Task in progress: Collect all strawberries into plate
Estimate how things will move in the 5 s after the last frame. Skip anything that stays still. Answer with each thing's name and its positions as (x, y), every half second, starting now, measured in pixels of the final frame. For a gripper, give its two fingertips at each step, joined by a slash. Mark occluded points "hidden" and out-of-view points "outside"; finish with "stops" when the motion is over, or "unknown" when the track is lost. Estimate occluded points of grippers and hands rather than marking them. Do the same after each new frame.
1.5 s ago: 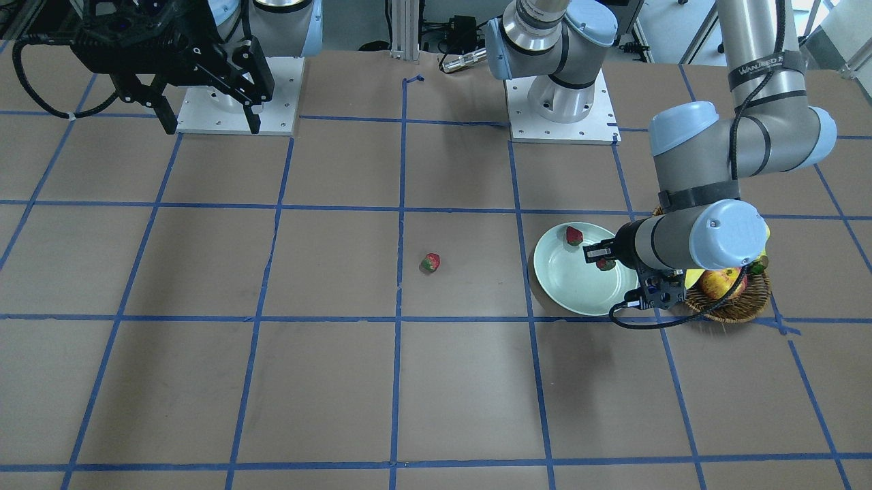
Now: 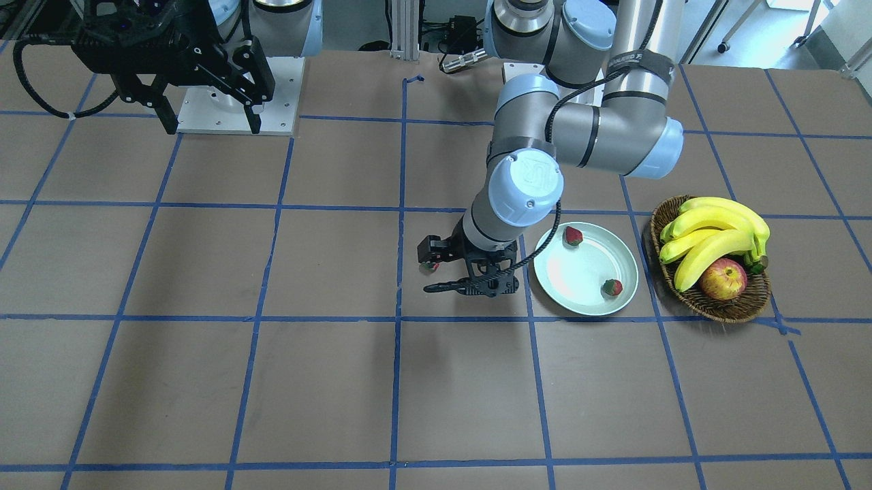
red strawberry: (431, 263) (431, 263) (431, 263) (431, 263) hidden hidden hidden (531, 289) (578, 281) (565, 254) (560, 242)
robot's left gripper: (480, 259)/(432, 262) (454, 264)/(408, 258) (454, 266)/(410, 252) (451, 264)/(414, 253) (446, 264)/(416, 255) (437, 263)/(421, 258) (448, 273)/(432, 269) (556, 289)/(539, 287) (592, 279)/(575, 278) (608, 274)/(569, 272) (658, 260)/(600, 260)

